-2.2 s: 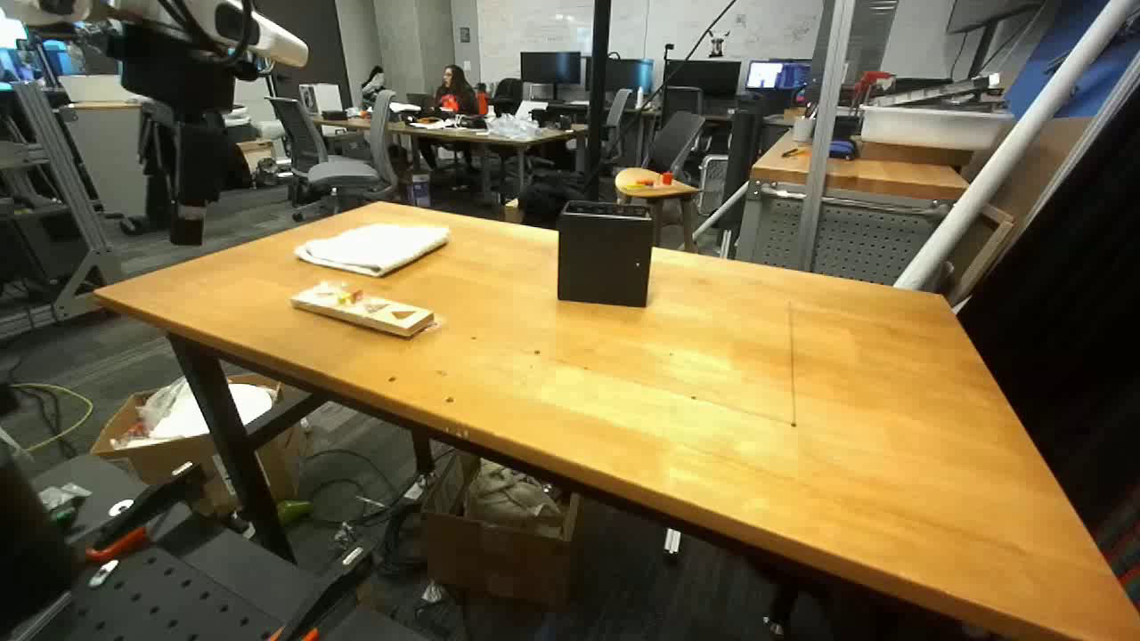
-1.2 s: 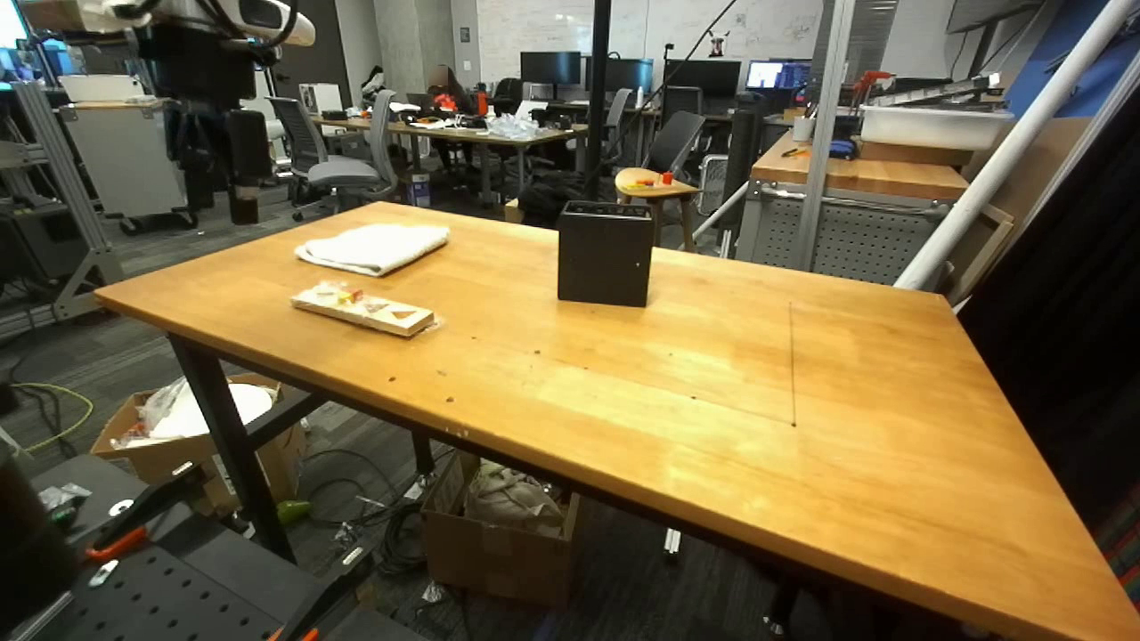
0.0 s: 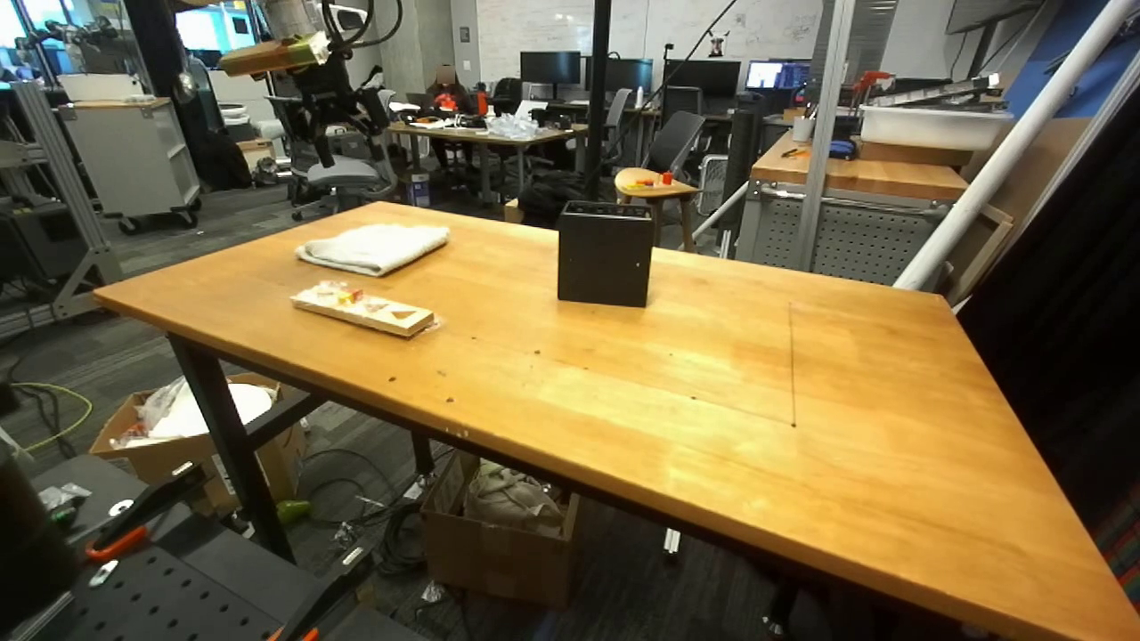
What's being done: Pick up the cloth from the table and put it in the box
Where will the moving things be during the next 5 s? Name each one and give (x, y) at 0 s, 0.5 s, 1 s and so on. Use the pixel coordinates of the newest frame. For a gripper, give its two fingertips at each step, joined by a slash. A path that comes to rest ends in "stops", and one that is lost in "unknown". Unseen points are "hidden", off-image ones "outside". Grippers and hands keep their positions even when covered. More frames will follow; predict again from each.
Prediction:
white cloth: (372, 247) (372, 247) (372, 247) (373, 247) (376, 247) (378, 246) (380, 240) (395, 215) (437, 182) (502, 163) (557, 156)
gripper: (379, 160)/(332, 166) (384, 192)/(340, 197) (400, 220)/(357, 223) (406, 245)/(363, 246) (402, 247)/(376, 247) (394, 247)/(386, 247) (393, 239)/(385, 240) (402, 199)/(394, 200) (450, 166)/(441, 167) (519, 142)/(509, 143) (574, 139)/(563, 140)

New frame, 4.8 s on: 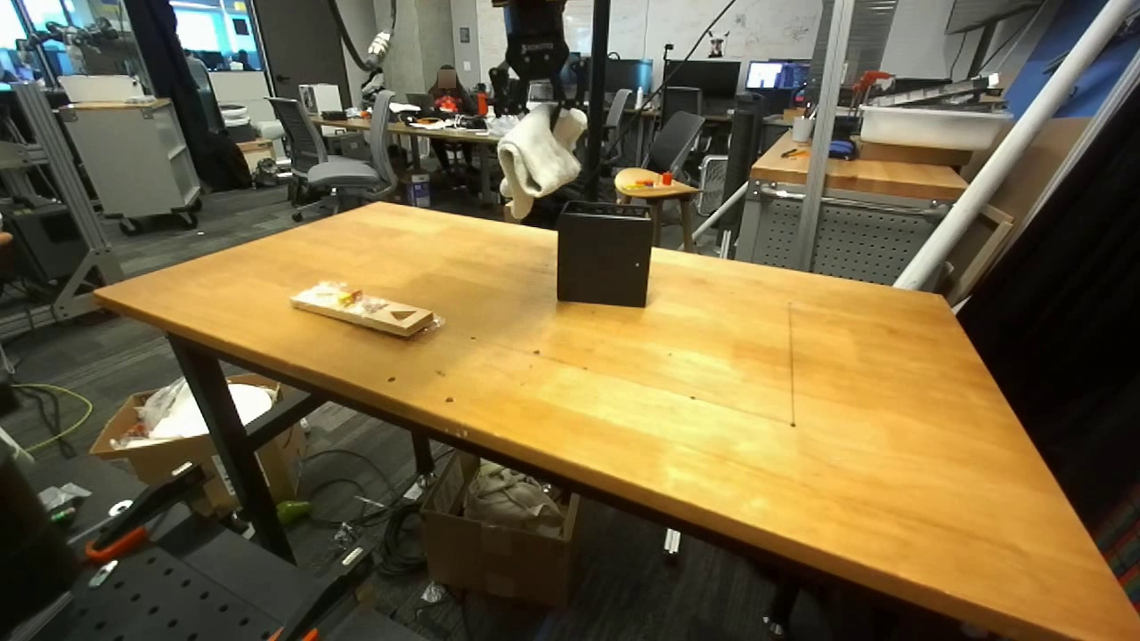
white cloth: (540, 157) (582, 156) (594, 174) (593, 194) (594, 204) stops
gripper: (553, 140)/(543, 141) (599, 139)/(588, 140) (609, 158)/(598, 159) (611, 182)/(600, 183) (610, 194)/(599, 193) (611, 212)/(601, 211) (608, 222)/(599, 220) (596, 241)/(587, 238) (596, 241)/(587, 238) (598, 231)/(596, 230) (600, 227)/(598, 227)

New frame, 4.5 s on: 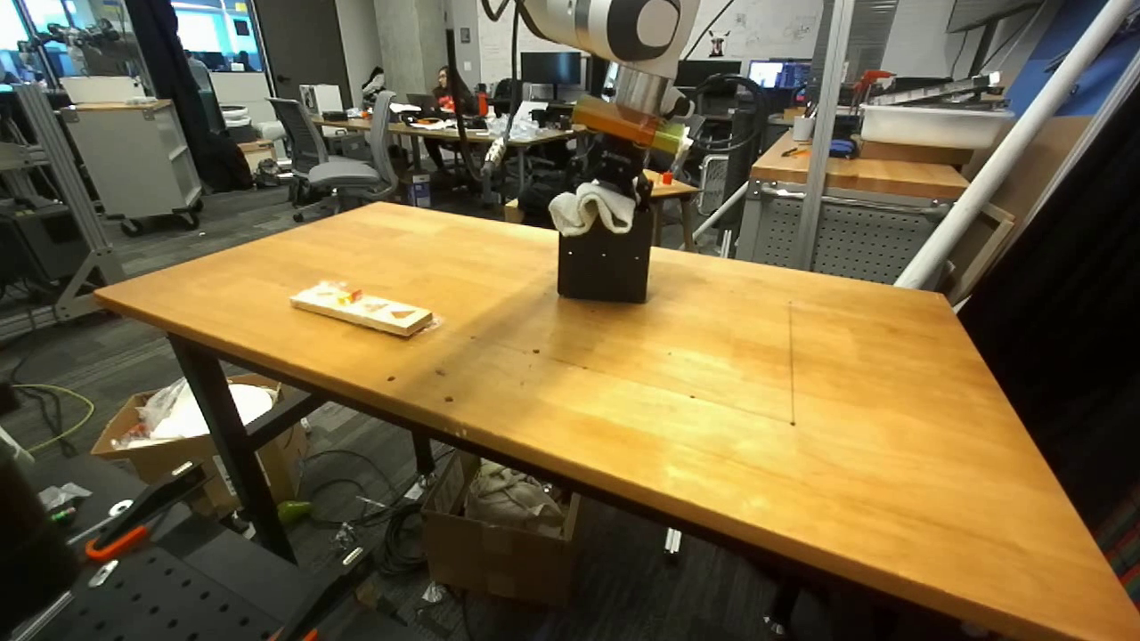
gripper: (597, 231)/(596, 231) (600, 227)/(597, 227) (610, 218)/(590, 213) (627, 191)/(576, 180) (630, 160)/(587, 155) (617, 131)/(608, 131) (603, 154)/(603, 154) (602, 187)/(601, 187) (605, 206)/(604, 206) (602, 229)/(602, 229) (591, 243)/(591, 242)

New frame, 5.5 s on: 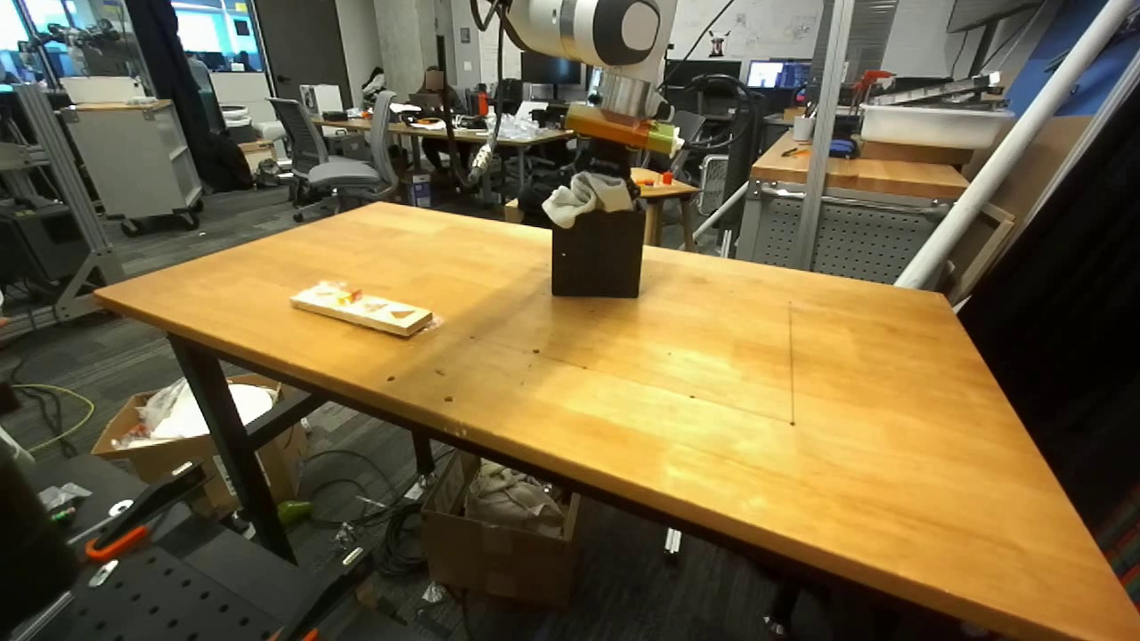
white cloth: (591, 207) (591, 205) (591, 203) (591, 201) (591, 201) (591, 201) (591, 203) (592, 207) (593, 214) (592, 227) (587, 234)
gripper: (588, 239)/(588, 239) (593, 206)/(592, 206) (594, 167)/(593, 167) (580, 166)/(580, 166) (569, 185)/(568, 185) (573, 185)/(572, 185) (584, 179)/(584, 179) (593, 186)/(593, 186) (595, 202)/(594, 202) (587, 229)/(587, 228) (577, 250)/(576, 250)

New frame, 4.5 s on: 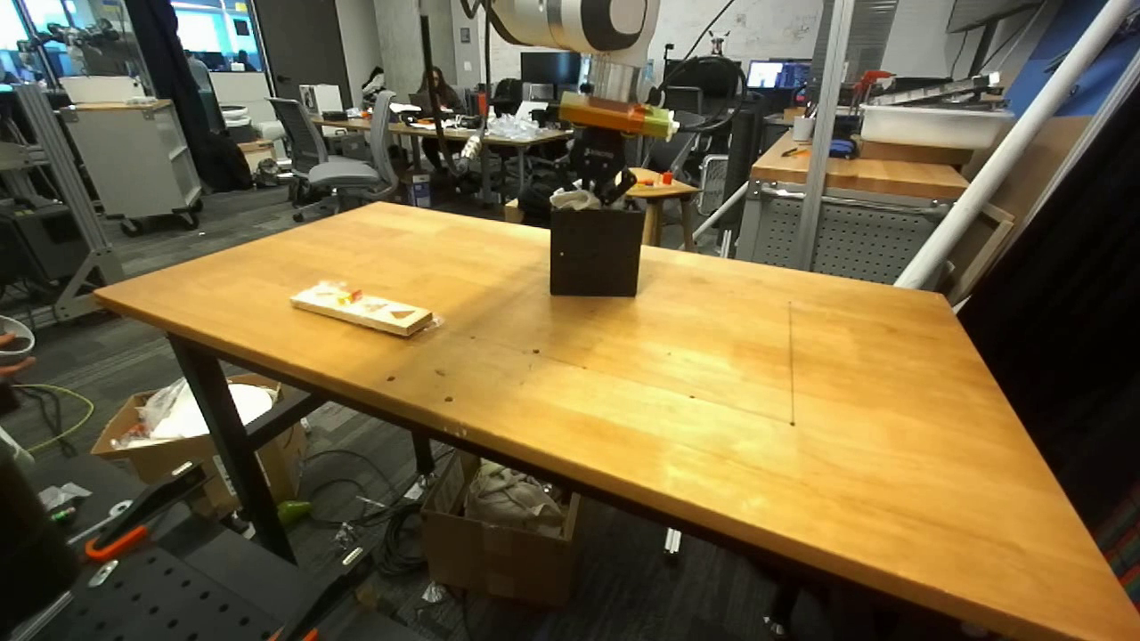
gripper: (586, 231)/(586, 231) (576, 251)/(576, 250) (570, 251)/(570, 250) (572, 226)/(571, 226) (570, 190)/(569, 190) (571, 194)/(570, 194) (570, 208)/(570, 207) (570, 208)/(569, 208) (570, 208)/(570, 208) (573, 204)/(572, 204) (574, 199)/(573, 199)

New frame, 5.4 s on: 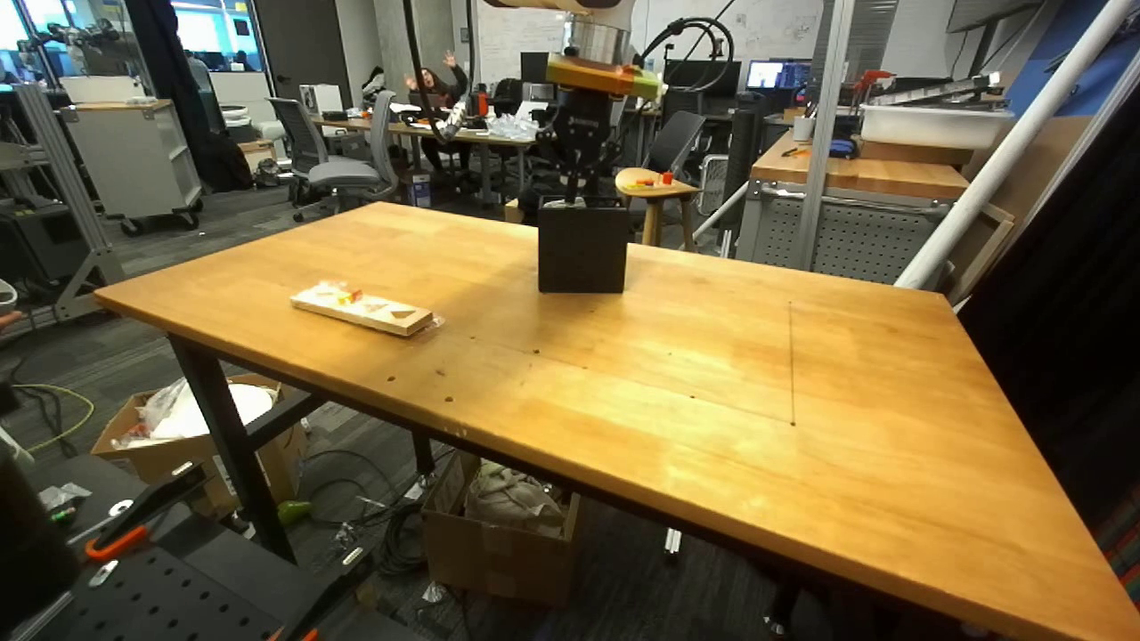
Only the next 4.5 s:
gripper: (572, 204)/(571, 204) (570, 213)/(570, 213) (569, 226)/(568, 226) (567, 240)/(566, 240) (557, 257)/(556, 257) (546, 259)/(545, 259) (546, 240)/(546, 240) (551, 181)/(550, 181) (551, 164)/(540, 162) (551, 167)/(539, 165)

